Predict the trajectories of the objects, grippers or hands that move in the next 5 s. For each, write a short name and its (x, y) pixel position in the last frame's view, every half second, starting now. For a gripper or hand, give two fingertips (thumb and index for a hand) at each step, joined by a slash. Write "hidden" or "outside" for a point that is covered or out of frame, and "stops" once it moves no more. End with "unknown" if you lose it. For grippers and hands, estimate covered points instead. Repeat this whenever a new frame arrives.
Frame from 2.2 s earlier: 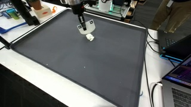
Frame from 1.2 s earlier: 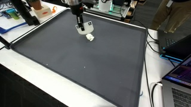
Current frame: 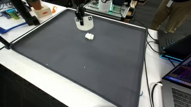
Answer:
white scraper with markers: (84, 23) (90, 24) (90, 28) (88, 30) (90, 27) (96, 19) (103, 11) (110, 2) hidden hidden hidden
gripper: (83, 25)/(82, 25) (89, 26)/(89, 26) (88, 30)/(88, 30) (87, 32)/(87, 32) (87, 29)/(88, 29) (96, 19)/(96, 19) outside outside outside outside outside

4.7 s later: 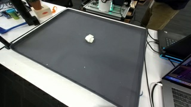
gripper: outside outside outside outside (88, 7)/(99, 9) (85, 16)/(96, 17) (84, 17)/(95, 19) (84, 23)/(94, 27) (89, 24)/(100, 28) (89, 25)/(100, 29) (90, 26)/(102, 30)

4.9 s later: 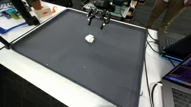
gripper: (90, 26)/(102, 29) (90, 28)/(102, 31) (84, 28)/(96, 31) (86, 26)/(99, 28) (88, 27)/(101, 29) (87, 24)/(100, 26) (87, 22)/(101, 23) (88, 20)/(102, 21) (88, 17)/(103, 18) (83, 19)/(99, 21) (80, 21)/(96, 24)

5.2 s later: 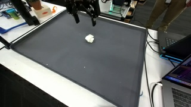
human hand: (187, 2)/(186, 4) (187, 2)/(185, 5) (186, 3)/(184, 7) (186, 3)/(184, 7) (186, 3)/(184, 7) (186, 3)/(184, 6) (186, 3)/(184, 6) (186, 3)/(185, 7) (187, 4)/(186, 7) (187, 4)/(186, 7) (185, 4)/(184, 8)
gripper: (78, 23)/(93, 25) (78, 24)/(93, 26) (78, 24)/(93, 27) (75, 28)/(90, 31) (73, 32)/(87, 36) (74, 35)/(87, 39) (75, 39)/(88, 44) (75, 41)/(87, 45) (78, 35)/(90, 40) (79, 34)/(91, 39) (75, 35)/(88, 41)

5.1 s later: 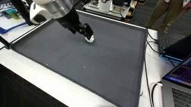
white scraper with markers: (187, 3) hidden hidden hidden hidden (185, 14) (170, 3) (149, 0) (127, 1) (113, 1) (113, 0)
human hand: (185, 4)/(183, 8) outside outside outside outside (185, 17)/(182, 21) (169, 6)/(166, 9) (150, 1)/(146, 4) (130, 2)/(125, 6) (116, 2)/(110, 6) (126, 3)/(122, 7)
gripper: (75, 33)/(89, 38) (85, 23)/(100, 26) (90, 21)/(105, 23) (90, 21)/(105, 23) (89, 24)/(103, 28) (96, 15)/(108, 19) (96, 1)/(108, 3) (99, 1)/(112, 3) outside outside outside

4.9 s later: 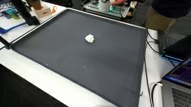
white scraper with markers: (113, 0) (112, 0) (111, 1) (106, 3) (101, 5) (95, 9) (91, 21) (91, 29) (91, 32) (91, 33) (90, 34)
human hand: (115, 1)/(110, 4) (149, 7)/(147, 11) outside outside outside outside outside outside outside outside outside
gripper: outside outside outside outside (99, 6)/(99, 6) (96, 9)/(97, 9) (92, 24)/(92, 24) (91, 30)/(91, 31) (92, 32)/(92, 33) (91, 34)/(91, 35) (91, 35)/(92, 35)

